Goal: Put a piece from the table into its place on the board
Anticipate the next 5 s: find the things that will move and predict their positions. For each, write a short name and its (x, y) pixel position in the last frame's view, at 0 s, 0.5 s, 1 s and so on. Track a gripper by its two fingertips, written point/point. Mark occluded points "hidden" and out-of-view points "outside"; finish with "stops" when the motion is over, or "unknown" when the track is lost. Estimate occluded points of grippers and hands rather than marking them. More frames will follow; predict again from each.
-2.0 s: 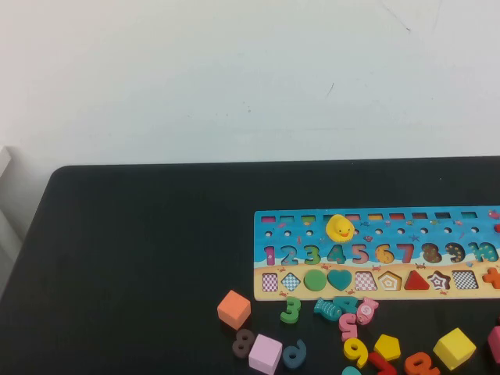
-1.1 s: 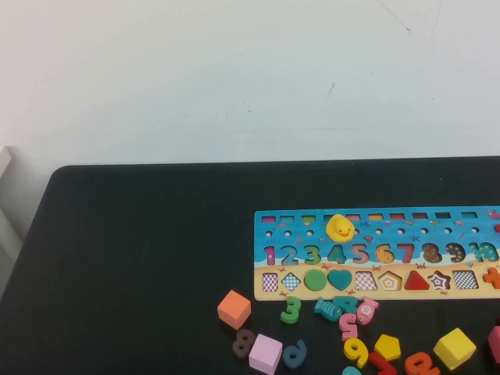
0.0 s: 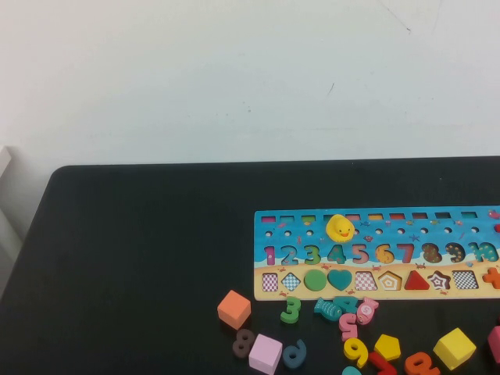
robot's left gripper: outside outside outside (122, 316)/(122, 316) (268, 264)/(268, 264) (381, 305)/(381, 305) (400, 326)/(411, 365) (402, 330)/(414, 361) (399, 339)/(414, 372) (400, 343)/outside (395, 349)/(406, 371)

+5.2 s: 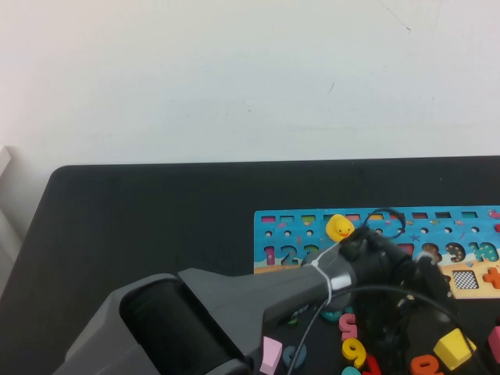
robot's left gripper: (393, 341)/(404, 363) (425, 265)/(436, 287) (400, 258)/(412, 278) (397, 276)/(409, 295) (407, 274)/(420, 292) (403, 282)/(417, 302) (400, 275)/(418, 302) (406, 246)/(426, 275) (397, 277)/(398, 277) (396, 283)/(396, 283) (397, 278)/(397, 278)

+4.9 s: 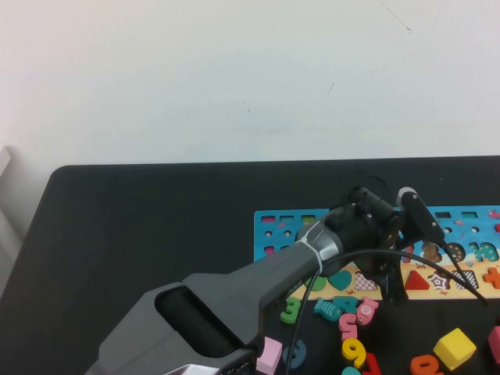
robot's left gripper: (397, 278)/(397, 278) (403, 297)/(403, 297) (410, 297)/(410, 298) (420, 285)/(420, 286) (420, 284)/(420, 284) (431, 270)/(431, 270) (427, 283)/(427, 283) (431, 226)/(431, 226) (445, 152)/(446, 153) (491, 102)/(491, 102) (424, 64)/(424, 64)

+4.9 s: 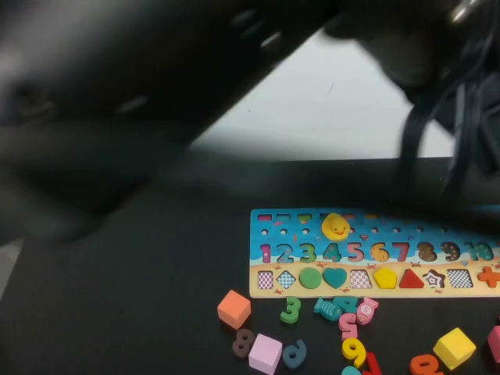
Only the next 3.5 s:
robot's left gripper: (460, 58)/(460, 58) (212, 92)/(212, 93) (103, 145)/(103, 145) (59, 186)/(59, 186) outside outside outside outside

